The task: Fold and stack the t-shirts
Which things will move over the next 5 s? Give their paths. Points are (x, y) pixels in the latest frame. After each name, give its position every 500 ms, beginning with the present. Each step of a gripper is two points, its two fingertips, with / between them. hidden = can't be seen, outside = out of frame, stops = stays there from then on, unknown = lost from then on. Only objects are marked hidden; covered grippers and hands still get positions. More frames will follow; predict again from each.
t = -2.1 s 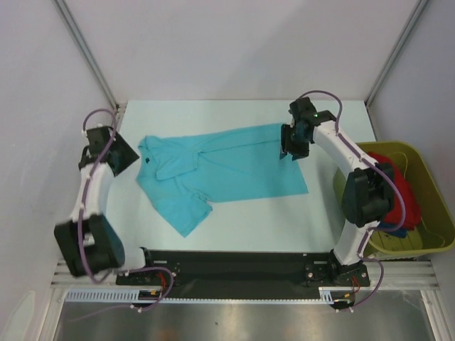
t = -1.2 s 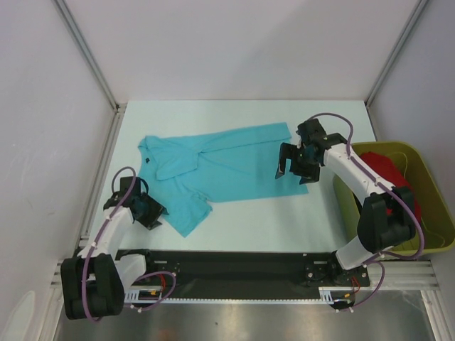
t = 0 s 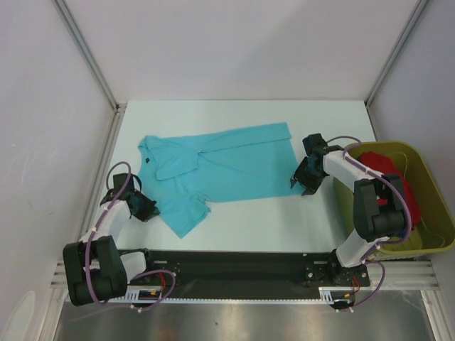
turquoise t-shirt: (217, 172) (216, 172) (216, 172) (216, 172) (215, 169) (215, 163) (215, 157) stops
robot's left gripper: (158, 212)/(158, 212) (156, 212)/(156, 212) (155, 215)/(155, 215) (154, 214)/(154, 214) (153, 203)/(153, 203) (151, 175)/(151, 175) (149, 159)/(149, 159) (148, 156)/(148, 156) (148, 155)/(149, 153) (137, 153)/(147, 142) (151, 189)/(160, 180)
robot's right gripper: (292, 187)/(302, 193) (299, 187)/(308, 195) (304, 189)/(308, 192) (305, 190)/(305, 190) (303, 175)/(303, 175) (296, 156)/(296, 156) (296, 146)/(296, 146) (294, 144)/(294, 144) (291, 142)/(294, 143) (289, 132)/(302, 137) (224, 159)/(235, 161)

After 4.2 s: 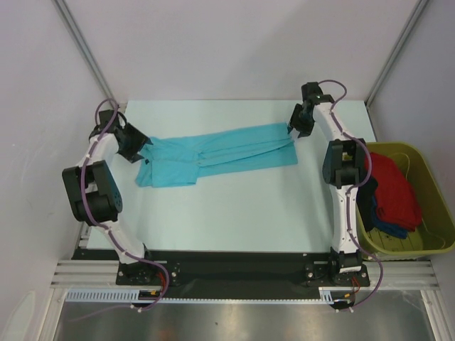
robot's left gripper: (143, 157)/(151, 144) (144, 172)/(153, 163) (150, 189)/(158, 181) (149, 191)/(159, 183) (149, 188)/(157, 181) (151, 186)/(157, 182) (154, 186)/(157, 184) (156, 185)/(156, 184) (153, 166)/(153, 166) (155, 151)/(155, 151) (152, 148)/(152, 148)
robot's right gripper: (290, 133)/(299, 137) (267, 143)/(280, 146) (210, 171)/(221, 173) (200, 181)/(209, 183) (195, 180)/(202, 183) (192, 180)/(197, 182) (194, 182)/(194, 182) (195, 181)/(195, 181) (194, 160)/(194, 160) (201, 149)/(201, 149) (198, 143)/(198, 143)

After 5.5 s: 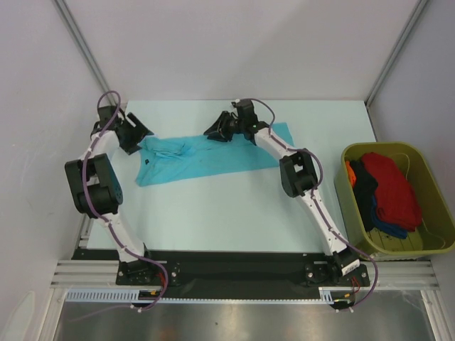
robot's left gripper: (141, 147)/(152, 134) (138, 170)/(151, 158) (143, 177)/(149, 171) (142, 179)/(147, 174) (131, 161)/(138, 152) (137, 159)/(143, 150) (141, 159)/(146, 150) (142, 158)/(147, 149) (143, 160)/(148, 150) (144, 164)/(150, 155) (144, 164)/(150, 155)
robot's right gripper: (205, 134)/(208, 138) (242, 127)/(250, 131) (271, 155)/(277, 156) (284, 155)/(289, 156) (221, 142)/(232, 137) (199, 148)/(203, 139) (187, 152)/(189, 139) (184, 139)/(188, 135) (193, 128)/(203, 135) (185, 143)/(192, 151) (187, 146)/(192, 153)

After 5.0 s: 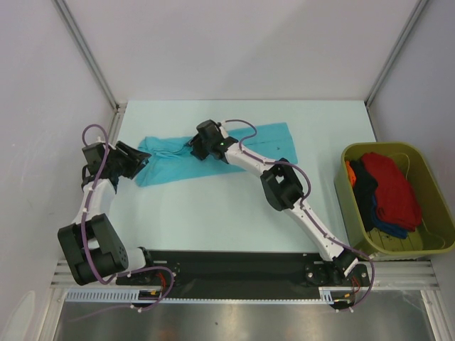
robot's left gripper: (144, 164)/(149, 155) (145, 166)/(150, 156) (146, 163)/(152, 153) (146, 151)/(154, 141) (151, 177)/(159, 169) (142, 184)/(149, 176) (133, 166)/(143, 156) (148, 141)/(156, 136) (150, 143)/(158, 139) (155, 146)/(163, 143) (154, 145)/(162, 142)
robot's right gripper: (186, 146)/(192, 153) (188, 144)/(188, 144) (195, 138)/(195, 138) (196, 136)/(201, 143) (229, 119)/(238, 122) (251, 155)/(259, 156) (255, 149)/(263, 149) (210, 132)/(217, 135) (201, 133)/(206, 135) (215, 136)/(219, 139) (216, 135)/(220, 139)

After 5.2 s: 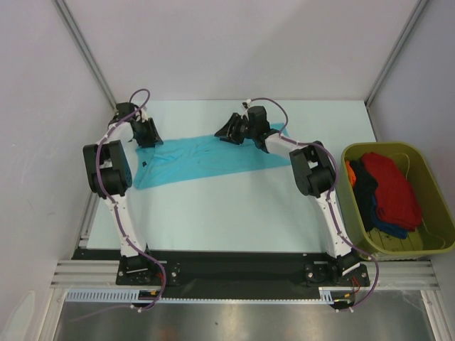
robot's left gripper: (156, 145)/(163, 143) (159, 141)/(159, 141) (159, 141)/(159, 141) (164, 156)/(164, 156) (165, 171)/(170, 170) (160, 149)/(176, 143) (170, 148)/(180, 144) (185, 147)/(188, 146) (191, 154)/(196, 153) (184, 138)/(196, 137) (183, 146)/(196, 147)
robot's right gripper: (216, 135)/(221, 139) (216, 135)/(220, 138) (210, 137)/(215, 140) (196, 132)/(202, 135) (191, 142)/(197, 145) (211, 144)/(218, 148) (239, 142)/(244, 146) (243, 142)/(249, 146) (243, 142)/(248, 146) (243, 145)/(249, 149) (250, 145)/(254, 149)

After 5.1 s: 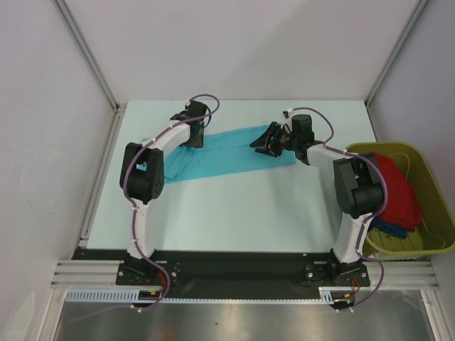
robot's left gripper: (183, 146)/(195, 147) (188, 148)/(190, 149) (190, 151)/(191, 151) (195, 159)/(201, 160) (162, 155)/(175, 152) (153, 171)/(159, 164) (152, 169)/(157, 162) (153, 166)/(157, 161) (155, 163)/(156, 160) (151, 160)/(151, 160) (146, 164)/(152, 155)
robot's right gripper: (250, 146)/(255, 150) (250, 146)/(255, 151) (248, 147)/(253, 151) (247, 152)/(251, 156) (210, 143)/(217, 147) (195, 155)/(202, 158) (194, 153)/(200, 155) (194, 153)/(198, 154) (194, 155)/(197, 156) (200, 155)/(200, 155) (199, 155)/(201, 157)

